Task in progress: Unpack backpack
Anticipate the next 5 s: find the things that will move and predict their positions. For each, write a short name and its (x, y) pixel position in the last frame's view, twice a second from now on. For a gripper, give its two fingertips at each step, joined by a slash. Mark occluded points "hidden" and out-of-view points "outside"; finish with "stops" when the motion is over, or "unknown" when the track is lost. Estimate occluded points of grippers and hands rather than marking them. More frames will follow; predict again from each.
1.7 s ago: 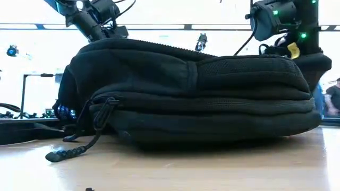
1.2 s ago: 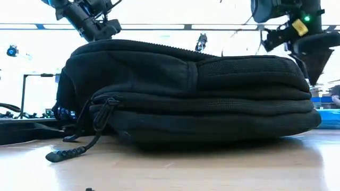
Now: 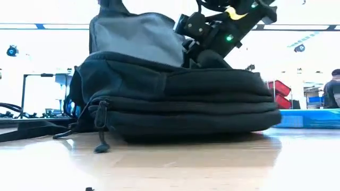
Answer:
black backpack: (170, 91) (169, 99) (171, 98) (173, 98) (170, 98) (168, 99) (166, 99) (175, 95) (182, 80) (188, 56) (191, 59)
left gripper: (114, 17)/(117, 16) (113, 72)/(123, 68) (113, 64)/(126, 59) (128, 36)/(132, 26) (128, 57)/(137, 48) (128, 77)/(141, 71) (131, 85)/(141, 81) (143, 66)/(148, 63) (142, 37)/(146, 35) outside outside
right gripper: (187, 82)/(180, 72) (191, 91)/(184, 82) (197, 86)/(190, 79) (200, 81)/(193, 73) (195, 72)/(189, 65) (190, 64)/(185, 57) (188, 61)/(184, 54) (179, 63)/(177, 58) (182, 66)/(177, 56) (179, 41)/(174, 30) (175, 55)/(171, 41)

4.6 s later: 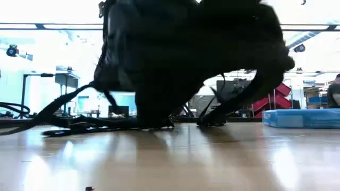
black backpack: (189, 50) (191, 61) (186, 66) (190, 67) (190, 70) (192, 72) (198, 70) (200, 66) (205, 64) (206, 60) (198, 71)
flat tablet with teal edge: hidden hidden (174, 52) hidden hidden hidden hidden hidden hidden hidden (173, 45)
left gripper: outside outside outside (148, 13)/(152, 12) outside outside outside outside outside outside (151, 24)/(155, 22)
right gripper: (178, 34)/(173, 24) (174, 60)/(170, 45) (172, 72)/(167, 48) (182, 65)/(176, 50) (181, 66)/(175, 53) (177, 70)/(172, 57) (176, 64)/(172, 52) (178, 55)/(174, 45) (178, 44)/(174, 37) (178, 31)/(175, 26) (181, 29)/(178, 26)

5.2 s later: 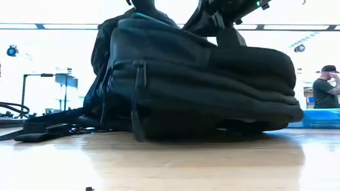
black backpack: (191, 80) (176, 87) (161, 94) (146, 101) (146, 101) (146, 101) (146, 101) (150, 100) stops
flat tablet with teal edge: (173, 45) (198, 54) (223, 63) (249, 72) (271, 87) (294, 101) (305, 108) stops
left gripper: (151, 24)/(155, 22) (139, 41)/(143, 39) (127, 58)/(130, 56) (114, 75)/(118, 73) (114, 75)/(118, 73) (114, 75)/(118, 73) (114, 75)/(118, 73) (121, 70)/(125, 67) (127, 65)/(130, 63) stops
right gripper: (182, 33)/(180, 30) (207, 41)/(205, 38) (232, 50)/(230, 46) (257, 58)/(255, 54) (274, 78)/(272, 74) (291, 98)/(288, 93) (300, 94)/(295, 86) (254, 72)/(249, 66) (203, 70)/(199, 65) (176, 82)/(173, 77) (169, 96)/(163, 90)

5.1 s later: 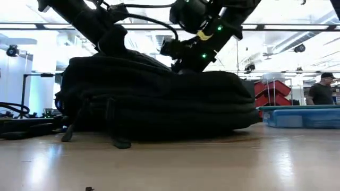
black backpack: (152, 98) (151, 99) (151, 99) (153, 98) (158, 98) (159, 98) (159, 100) (139, 104) (125, 106) stops
white mesh pouch with blue trim: hidden hidden hidden hidden hidden hidden (175, 49) (194, 61) (190, 73) (190, 74) (191, 69)
left gripper: (128, 64)/(132, 62) (129, 64)/(132, 62) (129, 64)/(132, 62) (129, 64)/(132, 61) (129, 61)/(133, 59) (130, 61)/(134, 59) (118, 66)/(122, 64) (102, 82)/(105, 80) (91, 86)/(94, 84) (95, 85)/(98, 83) (94, 87)/(98, 85)
right gripper: (167, 98)/(161, 93) (167, 103)/(158, 97) (167, 103)/(158, 97) (164, 99)/(161, 96) (166, 89)/(163, 86) (161, 70)/(158, 66) (166, 19)/(163, 14) (215, 23)/(212, 18) (232, 26)/(228, 22) (217, 47)/(210, 37) (204, 56)/(196, 41)

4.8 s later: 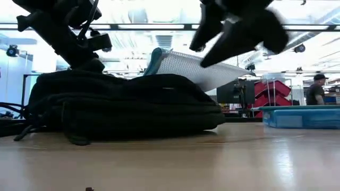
black backpack: (125, 106) (122, 106) (119, 107) (117, 106) (117, 105) (106, 106) (84, 108) (75, 107) (66, 106) stops
white mesh pouch with blue trim: (190, 74) (191, 62) (192, 50) (200, 43) (226, 39) (245, 40) (225, 40) (213, 27) (202, 13) (203, 10) (204, 7)
left gripper: (96, 86)/(100, 84) (90, 89)/(95, 87) (85, 92)/(90, 90) (99, 86)/(104, 83) (132, 71)/(136, 65) (130, 76)/(135, 70) (100, 92)/(107, 89) (125, 71)/(130, 68) (150, 50)/(152, 46) (176, 39)/(180, 35) (201, 28)/(207, 24)
right gripper: (202, 66)/(192, 49) (208, 41)/(201, 30) (214, 15)/(210, 10) outside outside outside outside outside outside outside outside

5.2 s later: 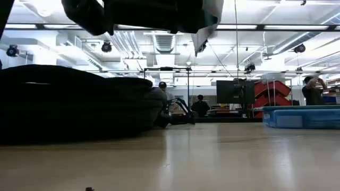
white mesh pouch with blue trim: (205, 5) (214, 10) (225, 10) (221, 11) (216, 13) (215, 25) (215, 40) (216, 49) (228, 80) (237, 75) (235, 73)
left gripper: (211, 23)/(218, 20) (216, 37)/(205, 5) (216, 36)/(206, 7) (209, 38)/(208, 10) (203, 41)/(210, 12) (181, 32)/(187, 13) (154, 19)/(158, 14) (154, 13)/(157, 11) (177, 36)/(182, 34) (175, 33)/(178, 26) (155, 32)/(153, 10)
right gripper: outside outside outside outside outside outside outside (257, 9)/(254, 6) (231, 6)/(227, 4) (213, 13)/(205, 7) (206, 23)/(201, 5)

